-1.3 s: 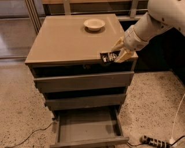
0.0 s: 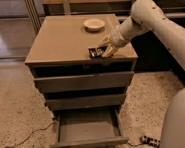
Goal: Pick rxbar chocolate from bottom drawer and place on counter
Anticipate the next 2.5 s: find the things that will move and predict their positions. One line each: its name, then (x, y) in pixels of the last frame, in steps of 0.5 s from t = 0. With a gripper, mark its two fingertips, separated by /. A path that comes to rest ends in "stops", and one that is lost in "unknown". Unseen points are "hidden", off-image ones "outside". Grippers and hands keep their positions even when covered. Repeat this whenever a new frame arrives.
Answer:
black rxbar chocolate bar: (101, 51) (99, 49) (98, 49) stops
robot gripper: (99, 46)/(102, 56) (97, 44)/(100, 53) (96, 44)/(99, 53) stops

